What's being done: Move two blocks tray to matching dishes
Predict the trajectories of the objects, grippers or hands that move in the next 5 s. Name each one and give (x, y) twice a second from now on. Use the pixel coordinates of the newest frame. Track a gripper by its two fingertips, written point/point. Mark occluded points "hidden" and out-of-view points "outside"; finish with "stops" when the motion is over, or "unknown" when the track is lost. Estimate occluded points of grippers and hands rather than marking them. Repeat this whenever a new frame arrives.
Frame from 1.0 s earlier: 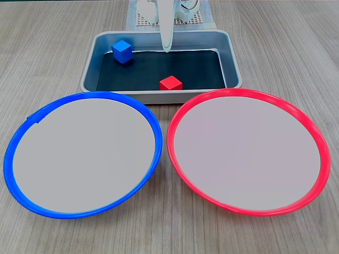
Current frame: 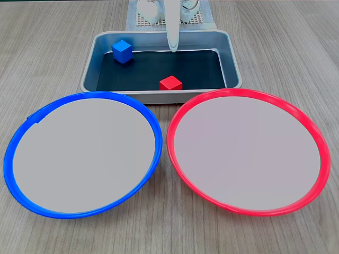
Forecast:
red cube: (171, 87) (172, 87) (172, 87) (194, 108) (216, 130) (237, 152) stops
blue cube: (122, 52) (122, 52) (122, 52) (123, 52) (123, 53) (123, 53) (123, 53) (123, 53) (124, 53) (126, 54) (93, 102)
white robot gripper: (173, 52)/(175, 51) (160, 68)/(180, 66) (148, 84)/(184, 81) (165, 90)/(199, 87) (183, 97)/(214, 93) (201, 104)/(229, 99) (126, 38)/(142, 33) (103, 45)/(130, 36) (108, 52)/(134, 44) (112, 55)/(138, 52) (74, 91)/(101, 98)

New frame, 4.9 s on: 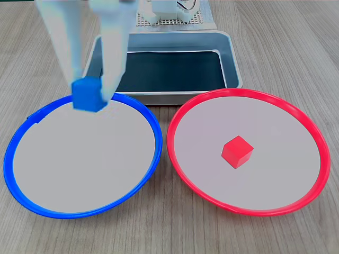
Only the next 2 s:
blue cube: (90, 94) (105, 131) (114, 153) stops
white robot gripper: (76, 92)/(105, 101) (68, 87)/(84, 89) (82, 77)/(89, 76) (129, 61)/(133, 60) (157, 51)/(159, 51)

